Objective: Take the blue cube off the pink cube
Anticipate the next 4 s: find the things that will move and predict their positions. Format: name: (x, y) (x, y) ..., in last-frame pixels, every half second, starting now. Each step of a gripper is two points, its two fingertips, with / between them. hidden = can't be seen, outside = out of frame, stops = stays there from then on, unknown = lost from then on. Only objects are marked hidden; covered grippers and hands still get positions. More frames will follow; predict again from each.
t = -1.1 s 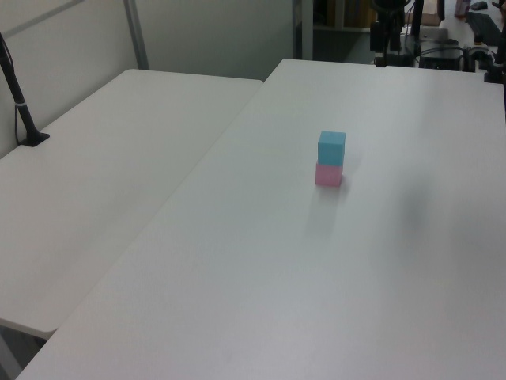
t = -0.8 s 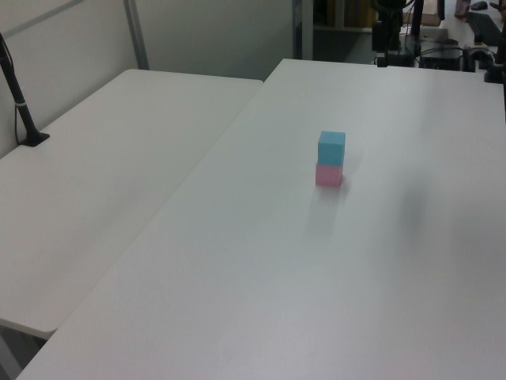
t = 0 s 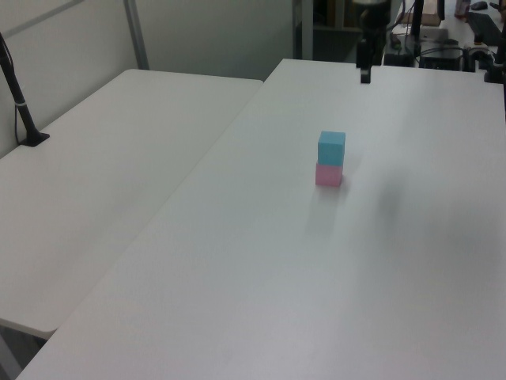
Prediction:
blue cube: (331, 148) (331, 148) (331, 148) (335, 139) (346, 123) (383, 101) (404, 105) (405, 112) (405, 112)
robot gripper: (365, 83)/(377, 65) (339, 132)/(349, 112) (331, 151)/(337, 136) (335, 144)/(339, 133) (346, 128)/(350, 116) (383, 106)/(385, 96) (405, 111)/(406, 100) (403, 111)/(405, 96) (387, 82)/(395, 66)

